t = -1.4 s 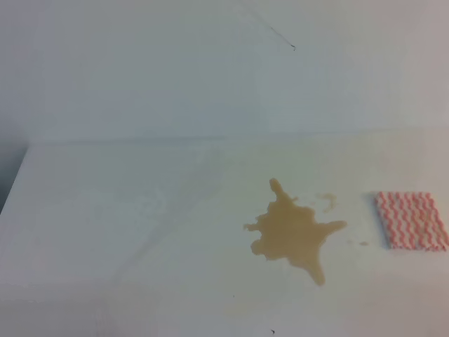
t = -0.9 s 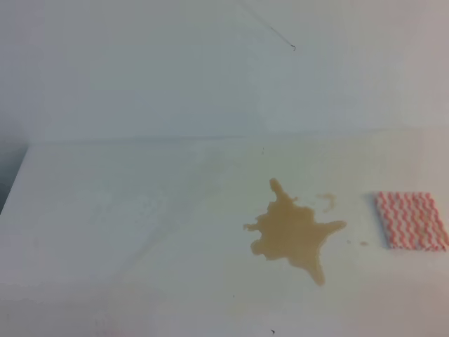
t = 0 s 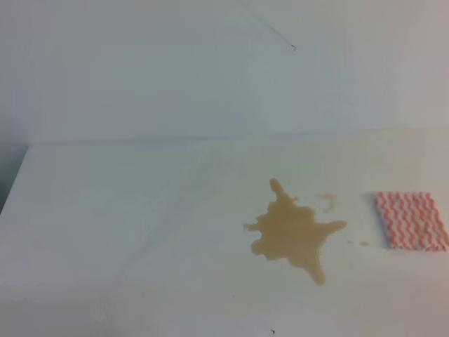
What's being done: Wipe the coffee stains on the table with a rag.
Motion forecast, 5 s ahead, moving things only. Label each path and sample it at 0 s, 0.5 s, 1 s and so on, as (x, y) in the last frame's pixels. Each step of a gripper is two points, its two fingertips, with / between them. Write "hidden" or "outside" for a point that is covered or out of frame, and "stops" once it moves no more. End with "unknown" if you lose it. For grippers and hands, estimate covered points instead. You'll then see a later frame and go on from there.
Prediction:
black robot gripper: outside outside outside outside outside outside outside outside (402, 185)/(398, 159) (392, 223)/(380, 201) (399, 231)/(380, 211)

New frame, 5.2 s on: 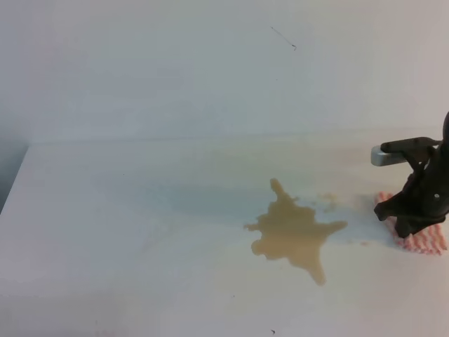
red and white zigzag rag: (412, 224) (385, 230) (358, 234) (326, 234) (313, 231) (333, 257) (309, 270) (275, 247) (284, 217) (325, 198) (364, 188)
black robot gripper: (401, 234)/(380, 215) (375, 241)/(357, 220) (348, 245)/(333, 225) (318, 244)/(302, 226) (312, 239)/(298, 225) (336, 270)/(323, 260) (301, 288)/(288, 275) (267, 262)/(253, 246) (274, 229)/(257, 212) (317, 208)/(300, 189) (361, 197)/(346, 176)

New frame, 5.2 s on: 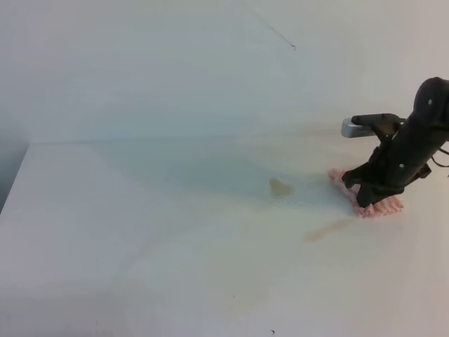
red and white zigzag rag: (366, 194) (306, 221) (291, 199) (291, 180) (355, 170) (418, 161) (416, 227) (412, 233) stops
black robot gripper: (363, 204)/(347, 183) (298, 233)/(283, 213) (285, 209)/(268, 193) (287, 189)/(270, 175) (356, 180)/(341, 164) (424, 172)/(412, 153) (422, 229)/(407, 207) (382, 216)/(388, 192) (401, 171)/(412, 149) outside outside

